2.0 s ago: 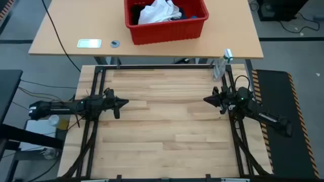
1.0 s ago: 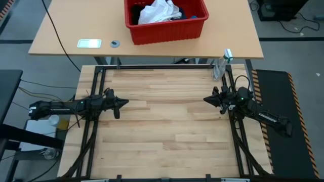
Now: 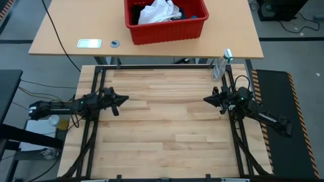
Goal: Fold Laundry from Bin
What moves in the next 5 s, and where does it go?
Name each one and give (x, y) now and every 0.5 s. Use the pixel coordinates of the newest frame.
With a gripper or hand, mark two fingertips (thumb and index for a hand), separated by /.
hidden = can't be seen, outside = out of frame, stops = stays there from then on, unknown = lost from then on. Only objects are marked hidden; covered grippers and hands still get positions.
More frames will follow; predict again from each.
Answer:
hand on the left: outside outside outside outside outside (133, 151)/(126, 142) (134, 141)/(128, 129) (131, 135)/(125, 124) (130, 135)/(125, 124) (131, 138)/(127, 127) (127, 147)/(123, 136)
robot's left gripper: (129, 97)/(129, 97) (126, 90)/(126, 90) (131, 78)/(132, 78) (140, 53)/(140, 53) (149, 41)/(149, 41) (147, 26)/(148, 26) (146, 23)/(151, 28) (143, 21)/(145, 25) (141, 23)/(142, 25) (142, 25)/(143, 27) (140, 31)/(140, 33)
robot's right gripper: (203, 99)/(203, 98) (204, 93)/(204, 92) (215, 72)/(214, 72) (192, 57)/(192, 57) (181, 43)/(182, 43) (181, 45)/(182, 44) (181, 49)/(182, 48) (179, 51)/(180, 50) (179, 50)/(180, 49) (179, 50)/(180, 49) (183, 50)/(183, 49)

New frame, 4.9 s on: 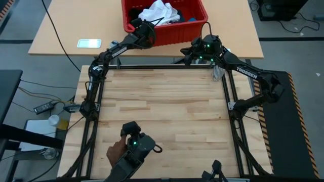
red plastic bin: (164, 19) (159, 22) (159, 22) (159, 22) (159, 22) (162, 24) (163, 25) (163, 25) (163, 26) (162, 26) (161, 28)
white shirt: (157, 15) (155, 19) (155, 19) (155, 19) (155, 19) (159, 21) (160, 23) (160, 23) (160, 23) (159, 24) (158, 27)
black garment: (140, 16) (137, 21) (137, 21) (137, 21) (137, 21) (141, 21) (143, 22) (143, 22) (143, 23) (142, 24) (142, 27)
navy garment: (174, 17) (171, 21) (171, 21) (171, 21) (171, 21) (174, 25) (175, 27) (175, 27) (174, 28) (174, 29) (173, 31)
bright blue garment: (192, 20) (189, 24) (189, 24) (189, 24) (189, 24) hidden hidden hidden hidden (190, 35) (189, 36)
hand on the left: (129, 146)/(125, 134) (123, 153)/(118, 142) (122, 153)/(118, 142) (122, 153)/(118, 142) (121, 152)/(117, 141) (120, 152)/(117, 141) (119, 155)/(114, 142) (121, 158)/(116, 147) (121, 157)/(124, 150) (121, 154)/(134, 152) (127, 154)/(140, 151)
hand on the right: outside (221, 165)/(225, 155) (221, 155)/(224, 145) (220, 145)/(223, 134) (220, 141)/(222, 130) (216, 155)/(219, 143) (216, 159)/(220, 147) (216, 165)/(220, 154) (216, 163)/(213, 156) (216, 159)/(204, 157) (215, 167)/(204, 164)
robot's left gripper: (141, 29)/(142, 31) (137, 34)/(138, 36) (137, 35)/(138, 37) (137, 35)/(138, 37) (137, 35)/(138, 37) (135, 35)/(136, 37) (135, 35)/(138, 40) (139, 38)/(144, 45) (138, 30)/(143, 32) (136, 34)/(141, 36) (137, 40)/(142, 42)
robot's right gripper: (181, 51)/(182, 50) (188, 44)/(191, 40) (194, 35)/(198, 29) (194, 31)/(196, 27) (195, 29)/(196, 27) (193, 37)/(194, 35) (190, 41)/(193, 37) (183, 47)/(190, 39) (182, 29)/(189, 26) (187, 36)/(193, 33) (186, 43)/(191, 39)

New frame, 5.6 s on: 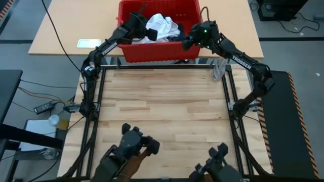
white shirt: (158, 29) (158, 29) (160, 30) (160, 33) (160, 36) (155, 34) (148, 31) (147, 32) (147, 37) (153, 50) (163, 66)
hand on the left: (135, 153)/(148, 150) (142, 147)/(155, 144) (140, 145)/(150, 142) outside outside outside outside outside outside outside outside
hand on the right: (215, 177)/(205, 173) outside outside outside outside outside outside outside (196, 174)/(198, 166) outside outside
robot's left gripper: (148, 31)/(153, 32) (154, 36)/(158, 37) (156, 37)/(156, 37) (154, 1)/(154, 1) (154, 22)/(154, 22) outside outside outside outside (129, 9)/(129, 9) (130, 41)/(130, 41)
robot's right gripper: (183, 37)/(188, 34) (175, 45)/(180, 42) (174, 47)/(179, 43) (176, 41)/(181, 37) (176, 41)/(181, 35) (175, 40)/(178, 33) (179, 53)/(181, 45) (169, 53)/(174, 43) (173, 42)/(173, 41) (184, 46)/(184, 46) (193, 73)/(193, 72)

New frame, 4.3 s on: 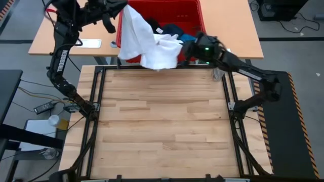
white shirt: (149, 44) (159, 58) (167, 80) (174, 113) (177, 121) (180, 103) (182, 97) (178, 94) (171, 89) (167, 81) (175, 64)
robot's left gripper: (127, 2)/(127, 2) (130, 25)/(130, 25) (134, 71)/(134, 71) (132, 109)/(132, 109) (132, 115)/(132, 115) (132, 60)/(132, 60) (118, 38)/(118, 38) (118, 126)/(118, 126) (143, 100)/(143, 100) (137, 8)/(137, 8) (140, 59)/(140, 59)
robot's right gripper: (180, 45)/(180, 44) (188, 57)/(188, 57) (198, 95)/(198, 95) (202, 127)/(202, 127) (225, 134)/(225, 134) (222, 93)/(221, 93) (244, 62)/(244, 62) (261, 129)/(261, 129) (222, 117)/(222, 117) (217, 18)/(217, 17) (215, 63)/(215, 63)

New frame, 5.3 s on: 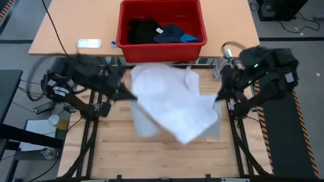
white shirt: (172, 102) (169, 121) (168, 125) stops
robot's left gripper: (137, 102)/(137, 102) (140, 137)/(140, 137) (148, 137)/(146, 141) (146, 134)/(143, 143) (140, 136)/(139, 142) (137, 156)/(135, 162) (146, 161)/(143, 166) (147, 165)/(144, 168) (143, 168)/(143, 168) (119, 157)/(119, 157) (107, 151)/(107, 151)
robot's right gripper: (214, 103)/(214, 103) (201, 134)/(201, 134) (199, 140)/(197, 134) (197, 129)/(195, 120) (200, 115)/(201, 107) (194, 129)/(195, 122) (191, 126)/(192, 120) (190, 126)/(191, 120) (193, 131)/(193, 125) (205, 151)/(204, 145) (205, 158)/(202, 150)

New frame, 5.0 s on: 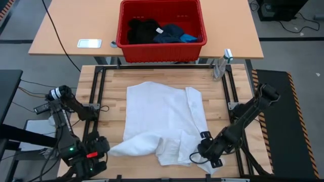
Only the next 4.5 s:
white shirt: (166, 126) (163, 128) (163, 131) (163, 133) (163, 133) (163, 133) (163, 133) (163, 133) (163, 133) (163, 126)
robot's left gripper: (107, 151)/(107, 151) (101, 151)/(101, 151) (96, 154)/(96, 154) (93, 156)/(93, 156) (95, 151)/(97, 157) (125, 137)/(127, 145) (140, 123)/(142, 128) (143, 117)/(145, 122) (141, 113)/(143, 117) (142, 112)/(144, 117)
robot's right gripper: (205, 158)/(202, 150) (204, 154)/(204, 153) (221, 150)/(221, 150) (237, 146)/(237, 145) (234, 159)/(232, 155) (211, 140)/(210, 136) (188, 109)/(189, 106) (178, 94)/(182, 91) (180, 94)/(180, 94) (197, 76)/(198, 76)

